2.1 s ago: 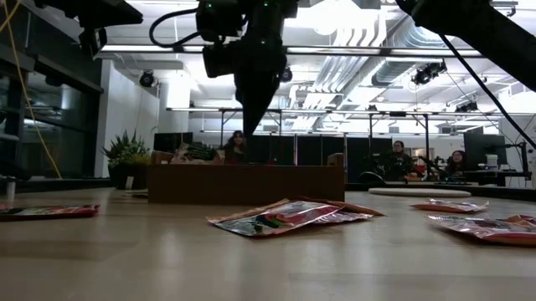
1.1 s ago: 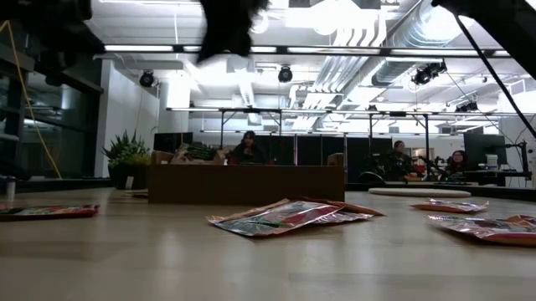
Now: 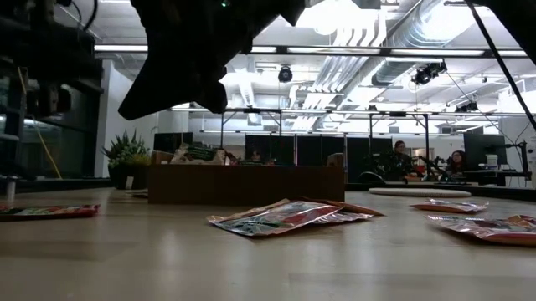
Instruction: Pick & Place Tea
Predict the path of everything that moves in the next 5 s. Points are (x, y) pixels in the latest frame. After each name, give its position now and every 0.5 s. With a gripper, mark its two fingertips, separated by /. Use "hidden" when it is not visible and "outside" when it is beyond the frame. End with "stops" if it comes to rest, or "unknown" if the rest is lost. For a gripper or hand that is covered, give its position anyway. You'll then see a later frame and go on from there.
red tea packet: (46, 212) (46, 212) (46, 212) (46, 212) (46, 212) (45, 212) (39, 212) (34, 212) (34, 212) (35, 212) (42, 212)
robot's left gripper: (102, 76)/(103, 72) (85, 38)/(85, 33) outside outside outside outside outside outside outside outside/(12, 192) outside/(22, 188)
robot's right gripper: (126, 114)/(126, 114) (128, 115)/(128, 115) (102, 97)/(102, 97) (75, 117)/(75, 117) (65, 153)/(65, 153) (61, 179)/(61, 179) (64, 210)/(64, 210) (64, 215)/(64, 215) (63, 216)/(63, 216) (57, 213)/(57, 213) (45, 201)/(45, 201)

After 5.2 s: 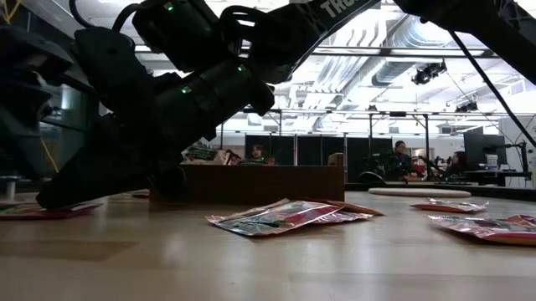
red tea packet: (44, 212) (49, 212) (56, 210) (61, 204) (68, 178) (131, 87) (190, 88) (233, 142) (235, 152) (237, 160) (238, 160)
robot's left gripper: outside/(48, 182) (28, 211)/(60, 189) (37, 203)/(37, 203) (47, 196)/(47, 196) (66, 147)/(66, 147) (131, 38)/(131, 38) (191, 26)/(191, 26) (245, 65)/(245, 65) (250, 88)/(250, 88) (242, 99)/(242, 99) (240, 127)/(240, 127)
robot's right gripper: (43, 199)/(43, 199) (42, 198)/(42, 198) (41, 196)/(41, 196) (59, 152)/(59, 152) (179, 21)/(179, 21) outside outside outside outside (367, 14)/(367, 14) (362, 21)/(362, 21)

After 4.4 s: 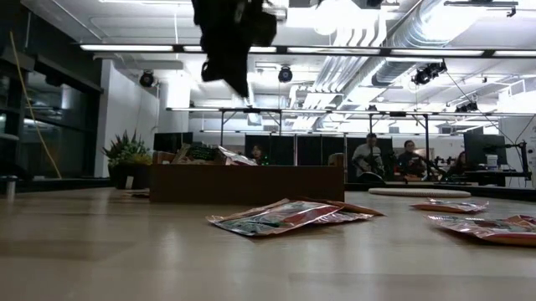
red tea packet: (237, 160) (237, 160) (238, 161) (237, 165) (236, 170) stops
robot's left gripper: (243, 97)/(243, 97) (250, 116)/(250, 116) (239, 149)/(239, 149) (238, 158)/(238, 158) (241, 160)/(241, 160) (243, 85)/(243, 85) (190, 101)/(190, 101) (140, 153)/(140, 153) (125, 181)/(133, 179) (114, 189)/(139, 182) (110, 204)/(136, 190)
robot's right gripper: (371, 6)/(371, 6) (362, 21)/(362, 21) (364, 17)/(364, 17) (366, 15)/(366, 15) (366, 15)/(366, 15) (366, 17)/(366, 17) (365, 15)/(365, 15) (353, 16)/(353, 16) stops

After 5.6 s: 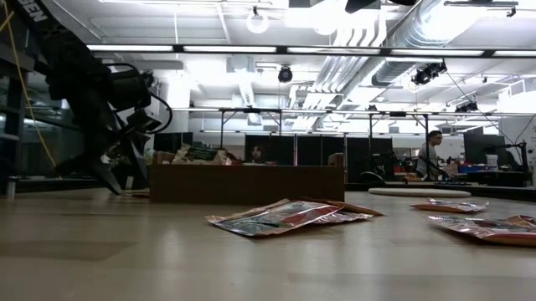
red tea packet: (147, 195) (147, 195) (147, 195) (149, 194) (150, 193) (157, 187) (178, 159) (200, 137) (218, 127) (236, 117) (244, 122)
robot's left gripper: (108, 204)/(134, 189) (107, 206)/(134, 192) (108, 208)/(135, 193) (114, 206)/(130, 199) (115, 208)/(116, 208) (139, 180)/(139, 180) (165, 142)/(165, 142) (184, 106)/(184, 106) (202, 85)/(202, 85) (221, 84)/(221, 84) (227, 85)/(227, 85)

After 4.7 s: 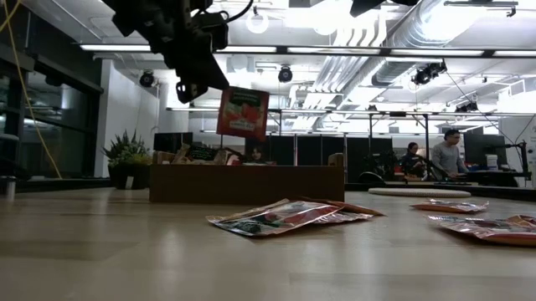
red tea packet: (243, 113) (245, 128) (246, 144) (256, 152) (252, 172) (250, 176) (250, 162) (250, 168) (250, 174) stops
robot's left gripper: (227, 87)/(227, 87) (230, 89)/(230, 89) (244, 116)/(244, 116) (250, 128)/(250, 128) (244, 148)/(244, 148) (238, 153)/(238, 153) (237, 136)/(237, 136) (235, 137)/(236, 135) (244, 109)/(248, 99) (258, 78)/(262, 65) (268, 55)/(271, 36)
robot's right gripper: (352, 16)/(352, 16) (352, 16)/(352, 16) (352, 16)/(352, 16) (352, 16)/(352, 16) (351, 16)/(351, 16) (352, 16)/(352, 16) (352, 16)/(352, 16) (352, 16)/(352, 16) (359, 21)/(359, 21) (407, 2)/(407, 2) (465, 24)/(465, 24)

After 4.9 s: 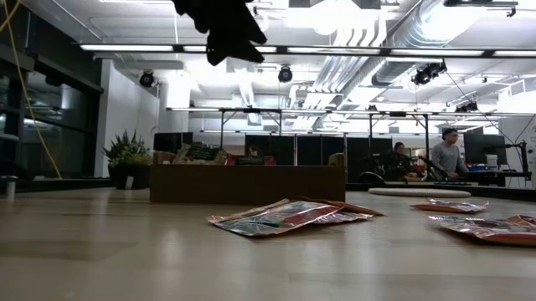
robot's left gripper: (262, 60)/(265, 43) (288, 49)/(293, 25) (345, 45)/(352, 10) (440, 30)/outside (501, 100)/(516, 80) outside outside outside outside outside outside
robot's right gripper: (449, 7)/(449, 7) (495, 76)/(495, 76) outside outside outside outside outside outside outside outside outside

